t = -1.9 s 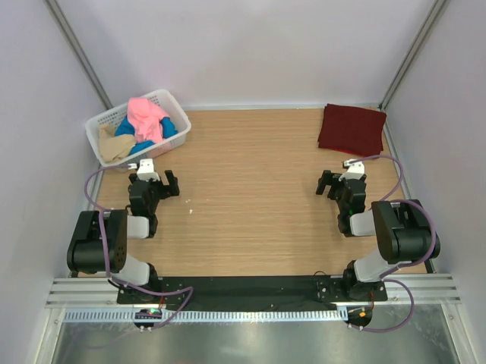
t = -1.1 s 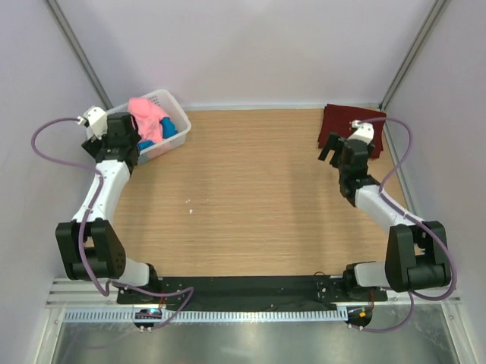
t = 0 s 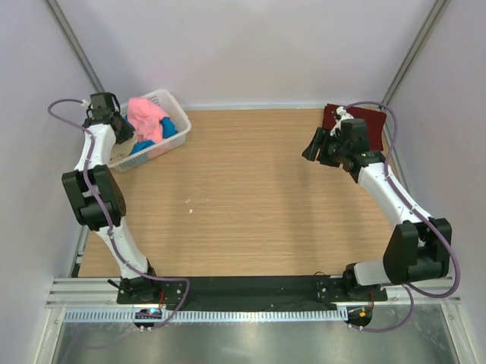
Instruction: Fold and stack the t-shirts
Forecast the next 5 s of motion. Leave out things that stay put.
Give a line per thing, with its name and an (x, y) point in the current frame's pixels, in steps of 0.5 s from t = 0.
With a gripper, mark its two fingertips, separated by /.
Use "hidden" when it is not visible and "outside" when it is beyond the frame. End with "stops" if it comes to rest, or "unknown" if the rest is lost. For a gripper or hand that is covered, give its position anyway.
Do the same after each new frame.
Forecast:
beige t-shirt: (115, 143) (115, 143) (119, 132) (153, 146) (191, 178) (211, 175) (191, 141) (147, 106) (236, 134) (262, 172) (276, 198)
white laundry basket: (138, 129) (138, 129) (138, 129) (142, 134) (149, 143) (158, 156) (163, 163) (166, 165) stops
blue t-shirt: (146, 133) (146, 133) (149, 134) (175, 130) (187, 139) (192, 154) (195, 160) stops
pink t-shirt: (147, 120) (147, 120) (150, 119) (160, 118) (170, 130) hidden hidden hidden (175, 168) stops
robot's left gripper: (128, 138)/(130, 136) (120, 150)/(134, 140) (119, 120)/(119, 120) (145, 106)/(145, 106) (208, 185)/(208, 185) (248, 170)/(248, 170) (150, 51)/(150, 51) outside (246, 30)/(246, 30) (240, 158)/(258, 155) (197, 164)/(206, 161)
robot's right gripper: (304, 154)/(318, 157) (304, 159)/(317, 163) (302, 164)/(314, 168) (292, 170)/(305, 173) (297, 186)/(311, 189) (299, 190)/(314, 193) (298, 192)/(313, 195) (297, 190)/(312, 194) (301, 188)/(318, 194) (321, 188)/(340, 196) (317, 190)/(336, 197)

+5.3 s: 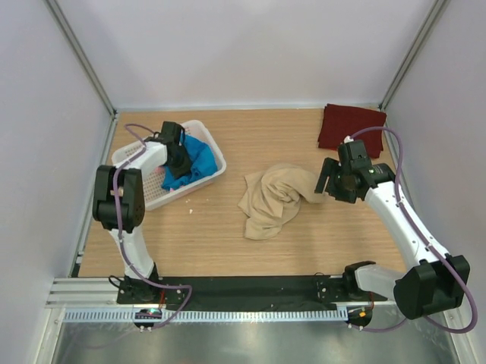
beige t-shirt: (276, 198) (276, 198) (276, 198) (276, 198) (276, 198) (276, 198) (279, 191) (277, 181) (245, 169) (220, 175) (167, 176)
white laundry basket: (169, 165) (156, 150) (145, 138) (136, 128) stops
blue t-shirt: (189, 162) (174, 146) (159, 131) (147, 120) stops
pink t-shirt: (175, 167) hidden hidden hidden hidden (137, 135) (137, 135) (137, 135) hidden hidden hidden
robot's left gripper: (186, 177)/(192, 174) (147, 139)/(155, 135) (152, 134)/(169, 126) (203, 167)/(215, 164) (255, 206)/(274, 208) (270, 203)/(288, 206) (268, 202)/(268, 202) (230, 151)/(230, 151) (159, 132)/(159, 132) (131, 125)/(131, 125) (74, 118)/(74, 118)
robot's right gripper: (317, 191)/(336, 198) (311, 193)/(330, 199) (288, 188)/(307, 191) (282, 226)/(293, 227) (306, 207)/(320, 211) (313, 197)/(329, 204) (317, 193)/(317, 193) (339, 147)/(339, 147) (327, 124)/(327, 124) (304, 128)/(304, 128) (242, 124)/(242, 124)

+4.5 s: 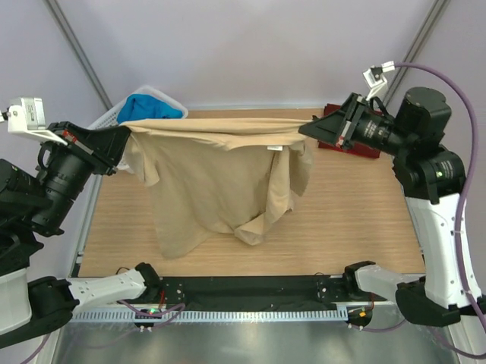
beige t-shirt: (218, 176) (163, 176) (169, 190) (242, 212) (254, 210) (254, 210) (254, 210) (255, 202) (255, 193) stops
robot's left gripper: (130, 123)/(130, 123) (67, 118)/(67, 118) (99, 89)/(99, 89) (245, 124)/(245, 124) (235, 111)/(253, 113) (232, 183)/(242, 183) (233, 212)/(237, 212) (230, 199)/(234, 198) (226, 182)/(230, 182) (221, 172)/(226, 172) (205, 192)/(212, 191)
robot's right gripper: (301, 126)/(301, 126) (238, 130)/(238, 130) (244, 181)/(244, 181) (309, 192)/(309, 192) (323, 175)/(330, 178) (323, 196)/(332, 200) (321, 234)/(322, 235) (316, 235)/(321, 237) (317, 236)/(321, 238) (318, 239)/(323, 241) (317, 243)/(321, 246)

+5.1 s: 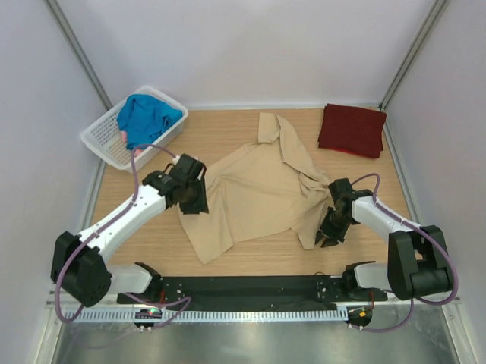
beige t-shirt: (254, 191) (254, 191) (254, 191) (255, 190) (258, 185) (263, 174) (248, 154) (253, 147) (278, 168) (272, 206) (267, 178)
robot's left gripper: (200, 211)/(207, 210) (193, 232)/(201, 230) (190, 244)/(202, 241) (197, 257)/(209, 254) (206, 259)/(209, 259) (207, 210)/(207, 210) (164, 139)/(164, 139) (128, 106)/(128, 106) (30, 130)/(30, 130) (82, 97)/(82, 97) (62, 116)/(62, 116)
robot's right gripper: (317, 243)/(321, 246) (317, 241)/(319, 242) (322, 234)/(322, 234) (325, 221)/(325, 221) (325, 219)/(325, 219) (336, 181)/(336, 181) (365, 102)/(365, 102) (411, 53)/(411, 53) outside outside outside

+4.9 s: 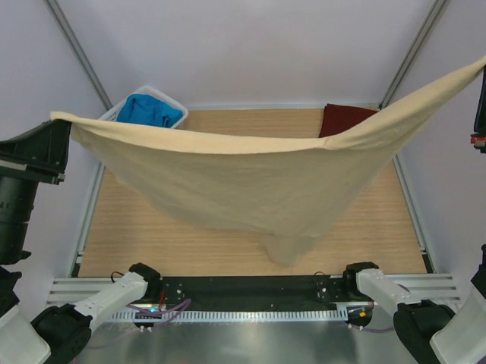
beige t-shirt: (266, 176) (274, 189) (266, 223) (236, 242) (222, 244) (222, 244) (222, 244) (222, 244) (230, 225) (244, 179) (250, 181)
robot's left gripper: (70, 110)/(70, 110) (50, 128)/(50, 128) (132, 121)/(132, 121) (166, 138)/(166, 138) (174, 147)/(174, 147) (174, 152)/(174, 152) (176, 153)/(176, 153) (176, 153)/(176, 153) (162, 150)/(162, 150) (146, 151)/(146, 151) (104, 159)/(104, 159)
robot's right gripper: outside outside (422, 30)/(422, 30) (322, 85)/(322, 85) (280, 181)/(292, 185) (285, 187)/(293, 193) (282, 189)/(289, 198) (279, 193)/(281, 195) (288, 153)/(288, 153) (321, 96)/(321, 96) (388, 110)/(388, 110)

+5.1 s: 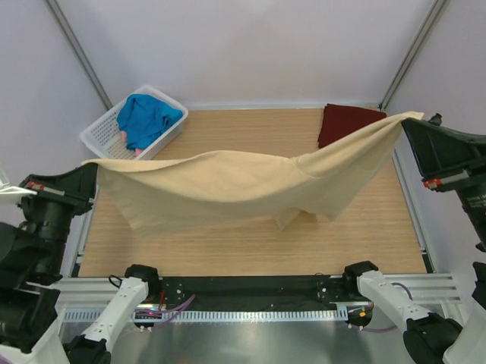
beige t-shirt: (251, 184) (266, 217) (242, 213) (236, 197) (237, 193) (244, 177) (267, 154) (268, 186) (254, 220) (250, 219) (250, 211)
robot's left gripper: (94, 159)/(94, 159) (80, 151)/(80, 151) (163, 150)/(163, 150) (172, 142)/(172, 142) (169, 137)/(169, 137) (154, 117)/(154, 117) (116, 120)/(116, 120) (46, 131)/(46, 131) (163, 143)/(163, 143) (181, 152)/(181, 152) (177, 140)/(177, 140)
robot's right gripper: (405, 112)/(405, 112) (414, 91)/(414, 91) (307, 108)/(307, 108) (303, 110)/(303, 110) (308, 111)/(308, 111) (333, 91)/(333, 91) (396, 90)/(396, 90) outside (340, 114)/(340, 114) (325, 135)/(325, 135) (325, 133)/(325, 133)

